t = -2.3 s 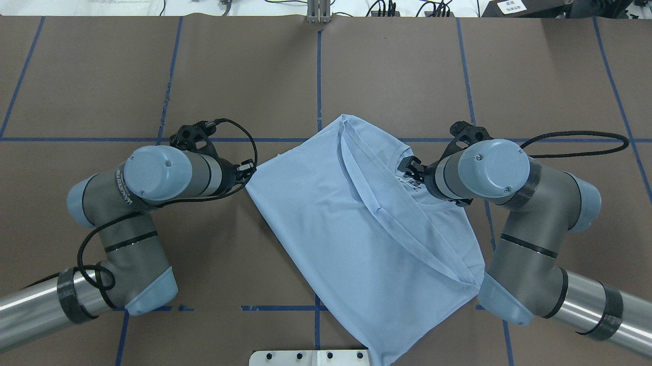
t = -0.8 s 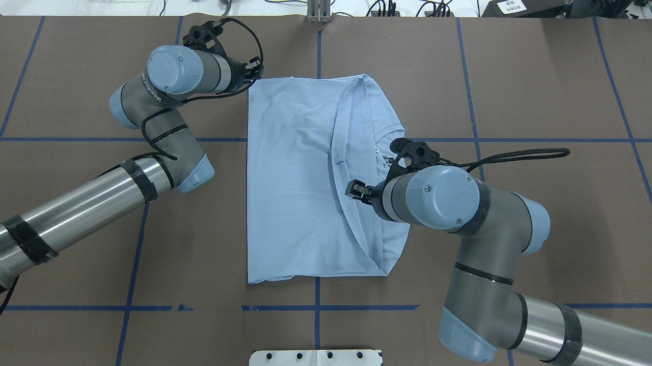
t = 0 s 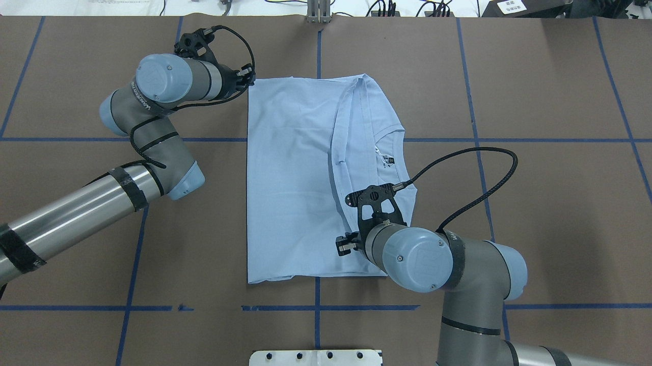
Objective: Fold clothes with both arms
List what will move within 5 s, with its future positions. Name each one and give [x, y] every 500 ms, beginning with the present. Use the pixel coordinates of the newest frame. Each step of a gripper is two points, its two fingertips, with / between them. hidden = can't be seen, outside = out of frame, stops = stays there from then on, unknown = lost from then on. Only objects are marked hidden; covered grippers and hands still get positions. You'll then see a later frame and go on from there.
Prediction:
robot's left gripper: [243, 87]/[252, 82] [242, 88]/[251, 83] [241, 89]/[249, 84] [240, 89]/[249, 84] [242, 88]/[250, 84] [242, 88]/[250, 84] [244, 91]/[253, 86] [250, 91]/[260, 86] [245, 100]/[257, 92] stops
robot's right gripper: [348, 237]/[373, 230] [355, 247]/[367, 242] [360, 245]/[365, 243] [375, 244]/[375, 244] [384, 250]/[384, 250] [375, 251]/[389, 246] [365, 249]/[397, 251] [366, 245]/[395, 258] [368, 245]/[397, 262] [370, 248]/[397, 266] [371, 251]/[395, 267]

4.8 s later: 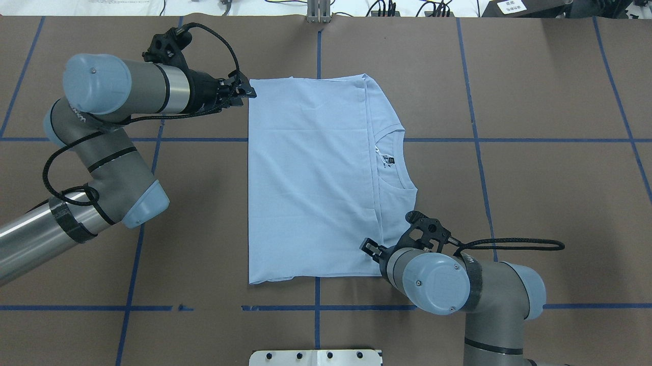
robot's left gripper: [242, 101]/[255, 93] [241, 102]/[253, 94] [241, 103]/[254, 95] [257, 154]/[272, 143] [247, 245]/[268, 232] [250, 280]/[271, 265] [248, 280]/[270, 264] [244, 283]/[267, 265] [251, 281]/[263, 271] [252, 288]/[265, 278] [256, 285]/[261, 281]
robot's right gripper: [370, 250]/[397, 267] [378, 256]/[386, 261] [379, 259]/[380, 260] stops

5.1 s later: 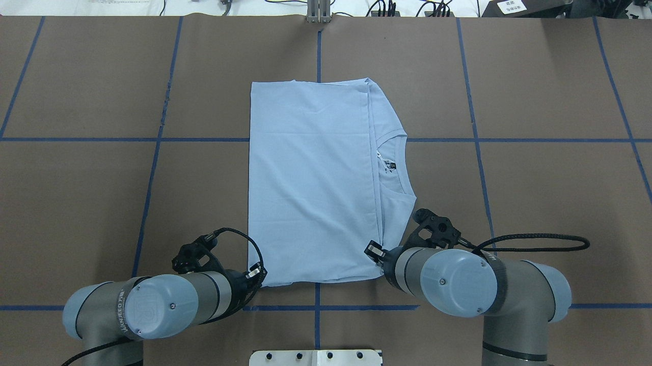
light blue t-shirt: [326, 183] [327, 190] [329, 209] [328, 194] [330, 175] [329, 169] [328, 165] [327, 160] stops
robot's left gripper: [257, 284]/[259, 282] [262, 289]/[263, 288] [269, 309]/[270, 309] [270, 234]/[270, 234] [256, 168]/[257, 168] [255, 130]/[256, 129] [246, 104]/[249, 102] [214, 79]/[244, 66] [133, 55]/[168, 54] outside/[27, 32] outside
robot's right gripper: [381, 262]/[381, 262] [387, 267]/[387, 268] [397, 283]/[398, 284] [390, 217]/[390, 218] [387, 159]/[387, 159] [375, 129]/[376, 129] [370, 101]/[376, 106] [382, 61]/[407, 76] [467, 54]/[501, 63] [600, 67]/[640, 67] outside

